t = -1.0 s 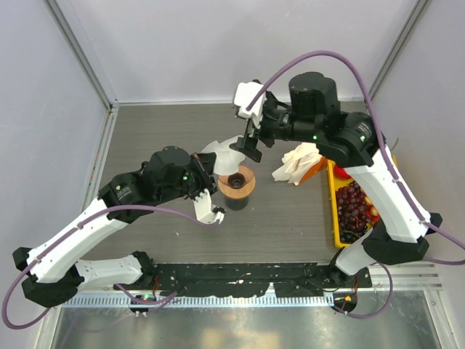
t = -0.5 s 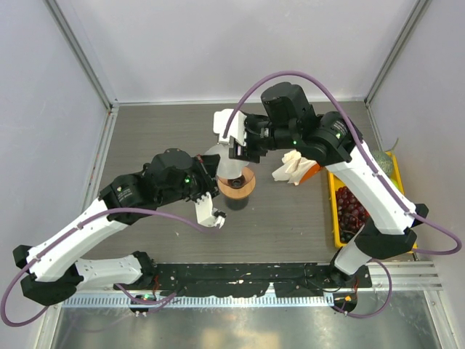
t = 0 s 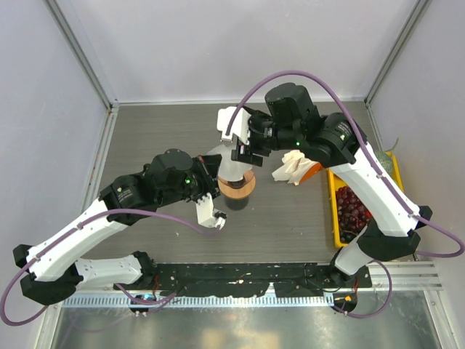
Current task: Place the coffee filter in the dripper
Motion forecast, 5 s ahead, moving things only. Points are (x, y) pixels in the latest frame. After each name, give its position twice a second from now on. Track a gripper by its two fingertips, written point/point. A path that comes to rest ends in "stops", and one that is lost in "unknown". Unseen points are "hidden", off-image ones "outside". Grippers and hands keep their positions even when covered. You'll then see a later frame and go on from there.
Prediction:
white paper coffee filter: (230, 162) (234, 161) (240, 159) (239, 162) (237, 166) (235, 171) stops
robot's left gripper: (220, 159)/(220, 159) (224, 159)/(223, 159) (229, 150)/(214, 169) (187, 142)/(200, 179) (187, 150)/(202, 161) (186, 148)/(198, 157) (193, 150)/(200, 153) (187, 149)/(195, 153) (186, 150)/(195, 154) (184, 149)/(196, 154) (174, 124)/(192, 135)
robot's right gripper: (235, 154)/(238, 128) (232, 151)/(233, 136) (236, 139)/(236, 139) (250, 143)/(250, 142) (236, 164)/(236, 163) (239, 155)/(245, 140) (230, 169)/(232, 160) (236, 182)/(237, 173) (234, 180)/(236, 169) (231, 174)/(233, 160) (250, 139)/(263, 117)

